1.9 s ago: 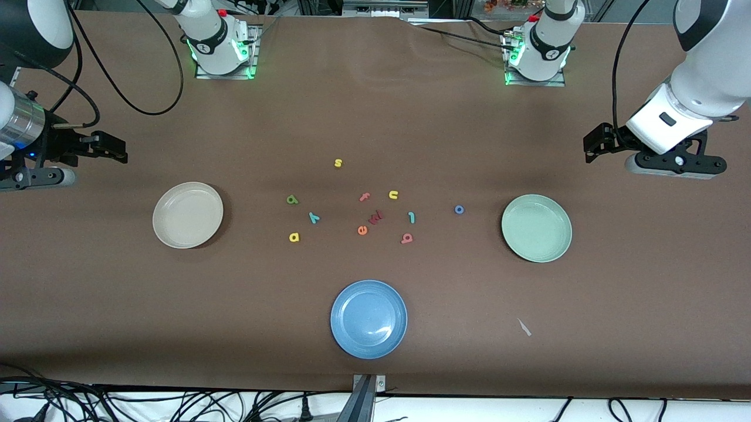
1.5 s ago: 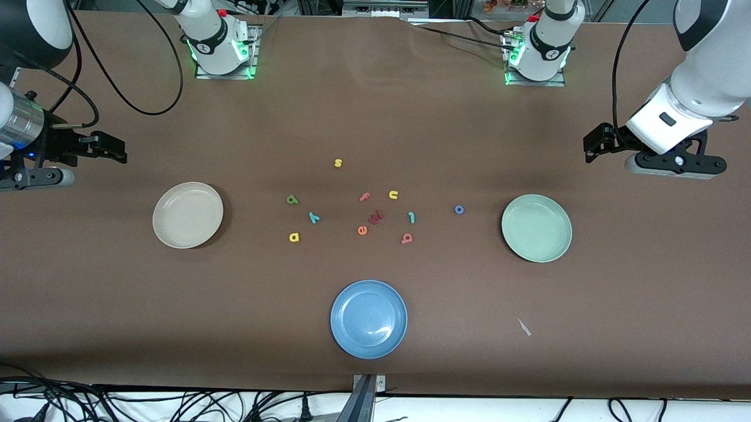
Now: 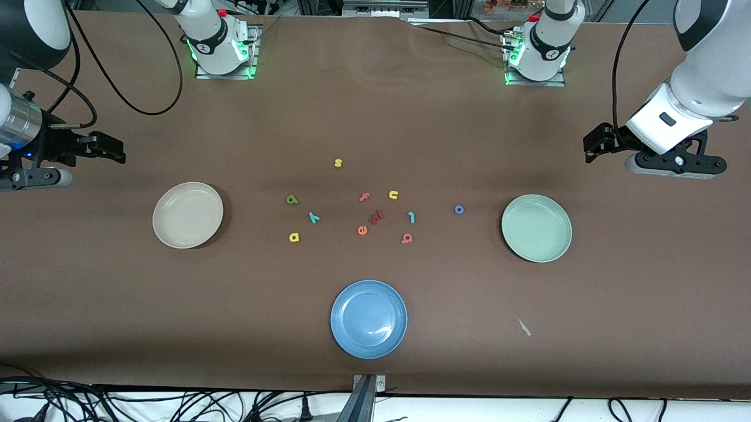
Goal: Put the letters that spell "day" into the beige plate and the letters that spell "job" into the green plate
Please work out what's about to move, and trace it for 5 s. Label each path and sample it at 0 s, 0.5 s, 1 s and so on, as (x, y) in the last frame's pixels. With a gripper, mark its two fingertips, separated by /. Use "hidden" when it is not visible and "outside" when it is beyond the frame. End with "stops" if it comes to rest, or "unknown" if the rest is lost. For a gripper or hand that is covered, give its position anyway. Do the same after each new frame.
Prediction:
robot's left gripper: (588, 159)/(634, 162) (588, 159)/(634, 162) (588, 159)/(634, 162) (588, 159)/(634, 162) (588, 159)/(634, 162) (588, 159)/(634, 162) (588, 159)/(634, 162) (590, 159)/(636, 163) (593, 160)/(639, 163) (591, 162)/(637, 165) (566, 170)/(608, 175)

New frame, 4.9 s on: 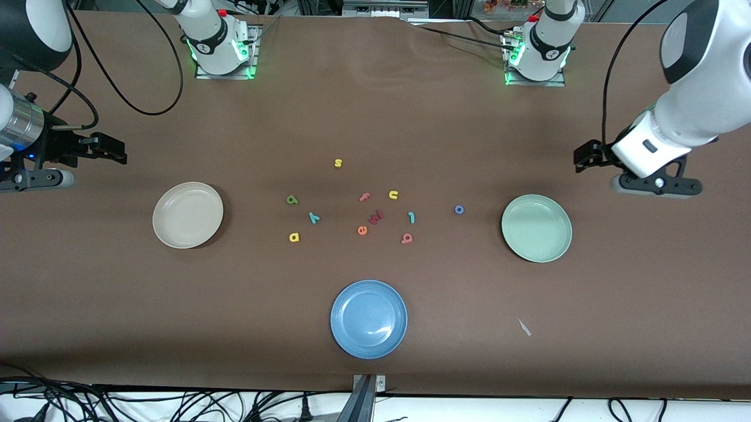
robot's left gripper: (576, 168)/(619, 172) (515, 177)/(553, 187) (471, 193)/(505, 204) (471, 194)/(505, 205) (469, 193)/(503, 204) (456, 197)/(490, 206) (434, 203)/(467, 209) (434, 207)/(463, 211) (440, 208)/(467, 210) (449, 208)/(461, 209) (457, 209)/(466, 209)
robot's right gripper: (79, 163)/(124, 160) (81, 163)/(125, 160) (107, 167)/(151, 161) (162, 173)/(202, 162) (205, 182)/(242, 171) (239, 194)/(271, 182) (264, 206)/(292, 190) (269, 211)/(294, 193) (275, 212)/(296, 196) (285, 207)/(299, 197) (287, 206)/(297, 199)

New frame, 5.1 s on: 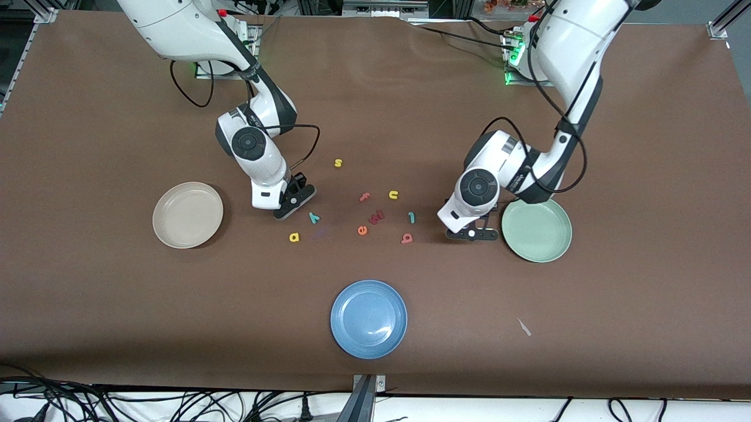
robot's left gripper: (463, 208)/(472, 209) (522, 218)/(532, 219) (531, 224)/(540, 225) (514, 224)/(542, 227) (453, 226)/(484, 223) (406, 216)/(435, 209) (402, 216)/(421, 212) (409, 217)/(413, 216) (439, 225)/(443, 224) (513, 227)/(518, 227) (515, 221)/(532, 220)
robot's right gripper: (288, 206)/(296, 199) (288, 204)/(295, 199) (269, 196)/(278, 193) (222, 209)/(232, 209) (193, 213)/(203, 213) (187, 219)/(218, 218) (220, 221)/(252, 224) (259, 223)/(291, 226) (271, 232)/(302, 234) (280, 232)/(306, 233) (282, 234)/(302, 234)

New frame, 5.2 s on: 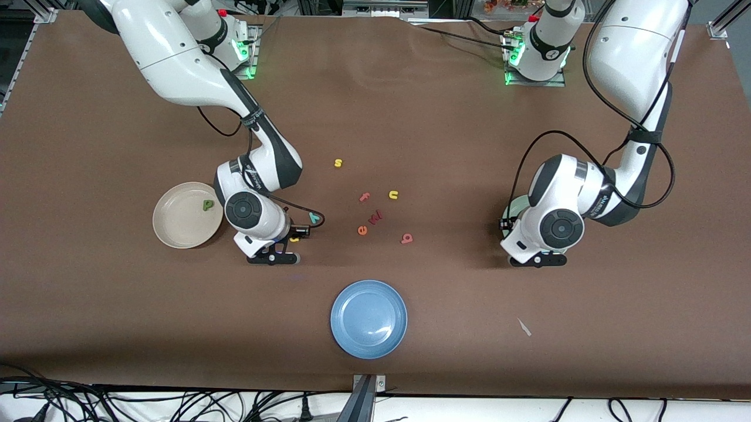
yellow letter a: (295, 237) hidden hidden hidden hidden (178, 225) hidden hidden (178, 225) stops
robot's left gripper: (506, 222)/(533, 221) (447, 216)/(480, 216) (436, 225)/(467, 223) (401, 227)/(430, 221) (399, 237)/(427, 225) (389, 235)/(416, 229) (395, 238)/(415, 235) (399, 240)/(412, 238) (401, 242)/(410, 241) (423, 248)/(433, 246) (474, 246)/(485, 245)
robot's right gripper: (283, 235)/(302, 235) (288, 237)/(297, 238) (281, 240)/(290, 240) (229, 225)/(239, 225) (193, 212)/(203, 212) (173, 218)/(195, 217) (211, 216)/(242, 210) (250, 215)/(280, 204) (281, 220)/(308, 205) (298, 225)/(323, 208) (305, 223)/(322, 211)

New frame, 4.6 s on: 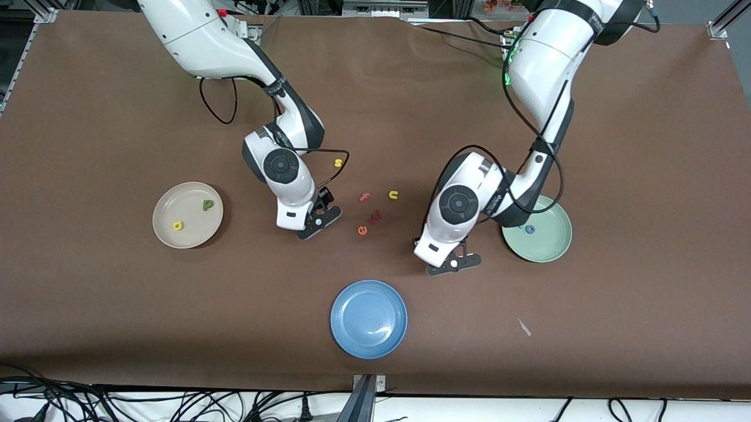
robot's left gripper: (431, 247)/(440, 245) (487, 244)/(497, 243) (516, 225)/(526, 225) (513, 228)/(540, 227) (540, 210)/(581, 207) (585, 181)/(630, 184) (598, 170)/(642, 173) (613, 164)/(658, 168) (616, 165)/(661, 168) stops
robot's right gripper: (301, 224)/(324, 209) (305, 223)/(322, 212) (308, 222)/(320, 213) (311, 221)/(317, 217) (302, 224)/(308, 220) (240, 222)/(247, 220) (182, 223)/(188, 222) (180, 226)/(202, 224) (185, 214)/(220, 213) (179, 191)/(217, 189) (170, 163)/(211, 160)

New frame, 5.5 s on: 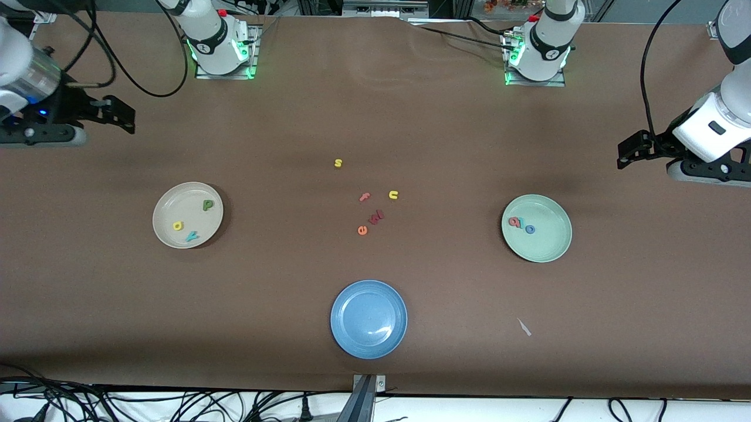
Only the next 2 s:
robot's right gripper: (86, 132)/(133, 131) (77, 114)/(122, 113) (81, 117)/(126, 116) stops

